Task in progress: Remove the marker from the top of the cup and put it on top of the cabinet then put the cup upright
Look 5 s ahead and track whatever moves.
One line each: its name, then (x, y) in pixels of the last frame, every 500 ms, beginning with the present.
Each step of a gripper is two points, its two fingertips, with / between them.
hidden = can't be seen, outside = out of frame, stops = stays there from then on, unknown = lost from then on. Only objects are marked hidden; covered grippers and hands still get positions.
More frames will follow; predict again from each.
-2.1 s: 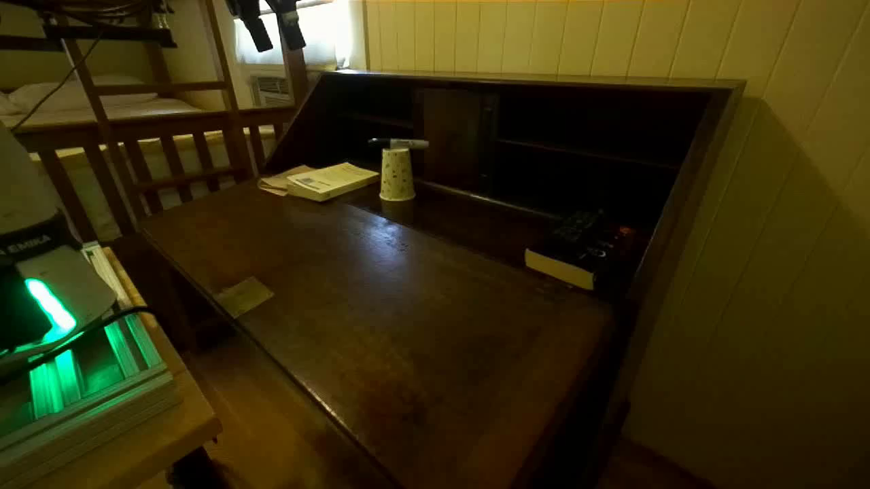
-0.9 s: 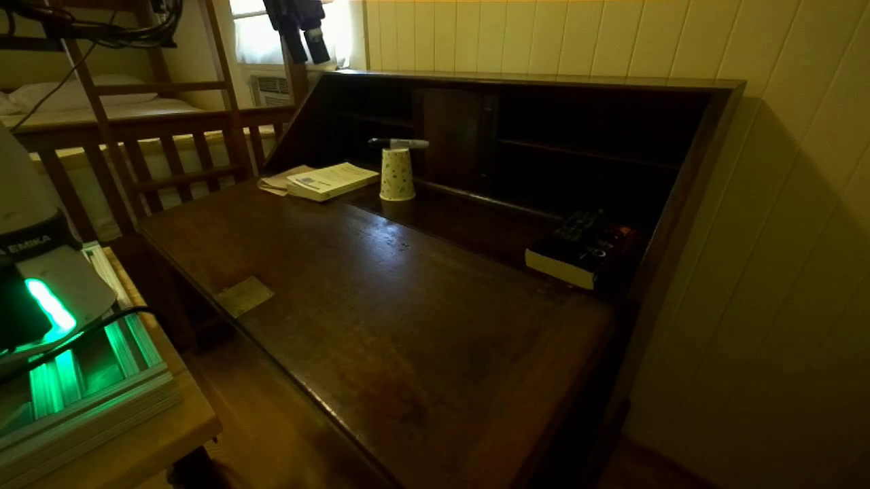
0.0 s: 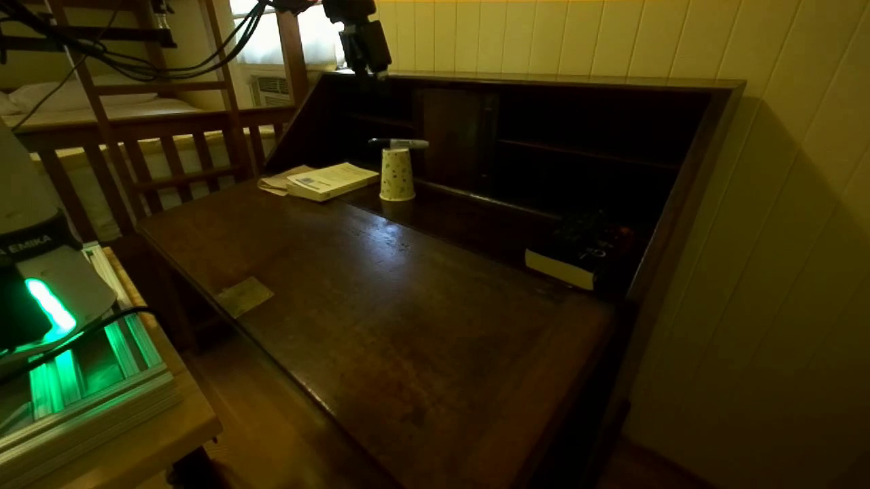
marker pen: (398, 143) (398, 143) (398, 143) (398, 143) (398, 143) (398, 143) (397, 142) (392, 128) (383, 91) (399, 69) (424, 51)
gripper: (387, 95)/(370, 92) (386, 95)/(369, 93) (388, 110)/(369, 106) (397, 122)/(379, 116) (399, 134)/(381, 126) (398, 143)/(384, 137) (393, 147)/(388, 145) (392, 139)/(387, 137) (381, 98)/(374, 98) (395, 66)/(387, 66) (424, 51)/(416, 52)

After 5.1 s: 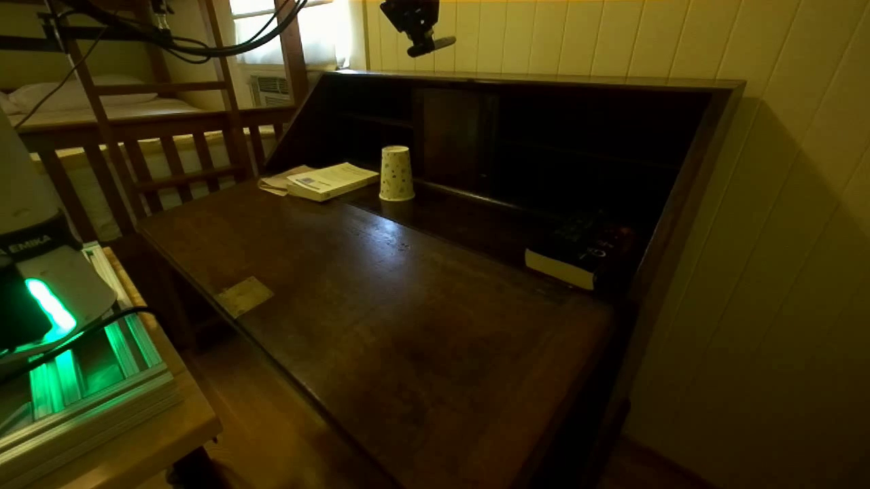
marker pen: (431, 46) (441, 48) (451, 51) (458, 56) (460, 66) stops
gripper: (431, 50)/(423, 51) (436, 54)/(428, 54) (447, 55)/(440, 55) (458, 62)/(450, 61) (458, 69)/(450, 67) (470, 66)/(449, 63) (473, 40)/(444, 35) (437, 48)/(413, 39) (431, 53)/(407, 44) (393, 92)/(374, 79) (372, 110)/(359, 99)

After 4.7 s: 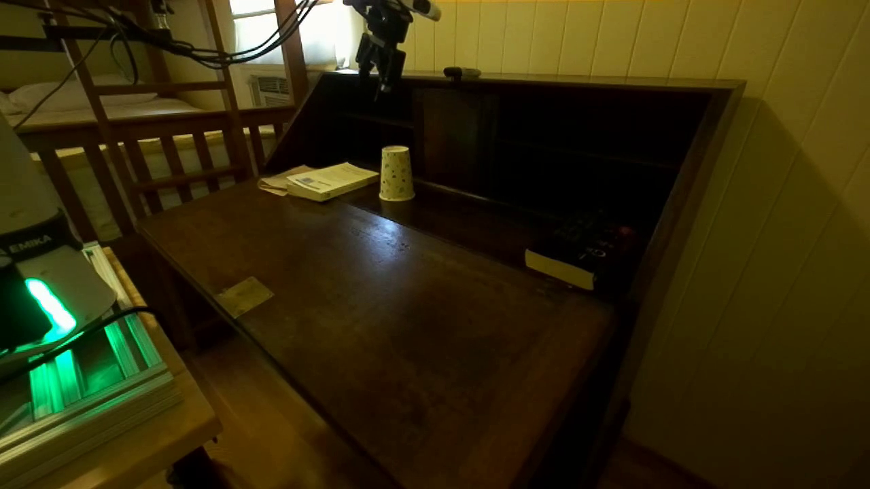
gripper: (380, 103)/(363, 90) (374, 118)/(362, 106) (375, 122)/(363, 110) (385, 137)/(374, 125) (399, 146)/(387, 133) (408, 151)/(395, 139) (401, 153)/(385, 144) (405, 156)/(389, 147) (408, 161)/(392, 152) (410, 163)/(394, 154) (401, 161)/(385, 153)

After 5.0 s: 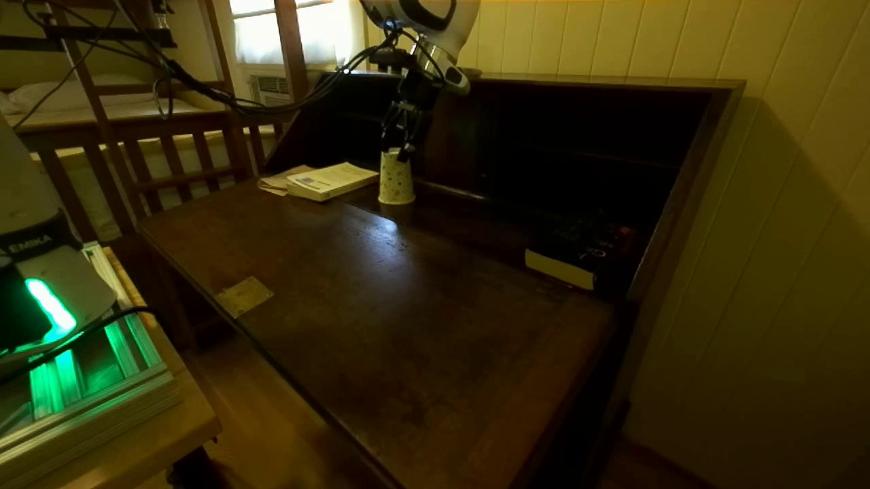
gripper: (401, 161)/(385, 153) (385, 162)/(366, 153) (385, 158)/(364, 152) (375, 146)/(353, 144) (381, 143)/(360, 141) (391, 152)/(368, 148) (388, 142)/(364, 138) (406, 129)/(377, 127) (408, 143)/(375, 139) (405, 145)/(371, 140) (399, 149)/(365, 144)

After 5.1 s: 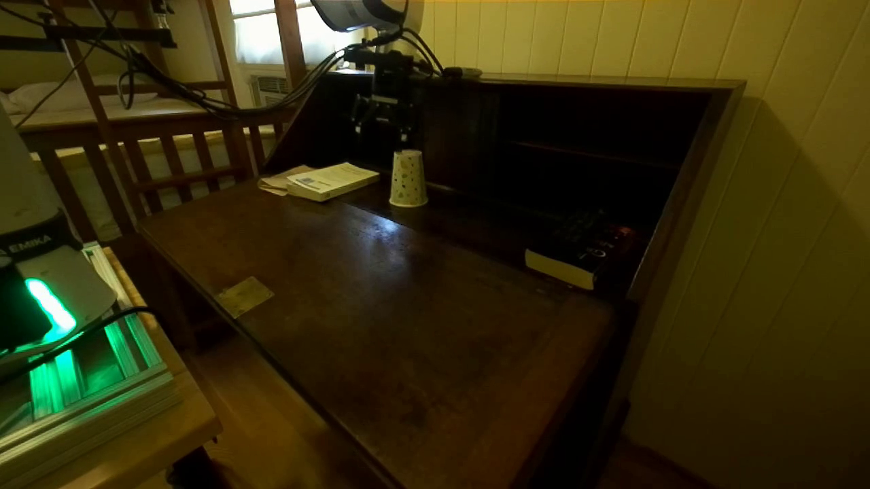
patterned paper cup: (408, 179) (408, 179) (406, 175) (403, 173) (422, 185) (438, 186) stops
gripper: (399, 151)/(364, 146) (400, 154)/(366, 149) (396, 152)/(362, 149) (388, 162)/(354, 159) (372, 159)/(338, 157) (365, 155)/(331, 153) (380, 151)/(344, 153) (396, 145)/(363, 153) (399, 146)/(366, 154) (403, 145)/(372, 154) (415, 145)/(386, 152)

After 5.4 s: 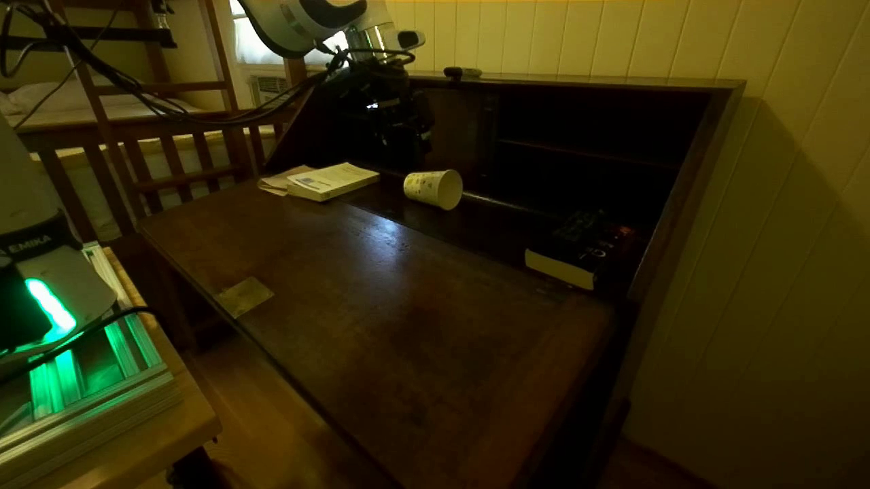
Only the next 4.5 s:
gripper: (427, 151)/(398, 155) (433, 153)/(402, 151) (435, 153)/(404, 151) (438, 153)/(409, 146) (448, 159)/(417, 148) (454, 171)/(423, 157) (451, 177)/(422, 160) (442, 181)/(429, 173) (437, 157)/(435, 156) (425, 160)/(423, 159)

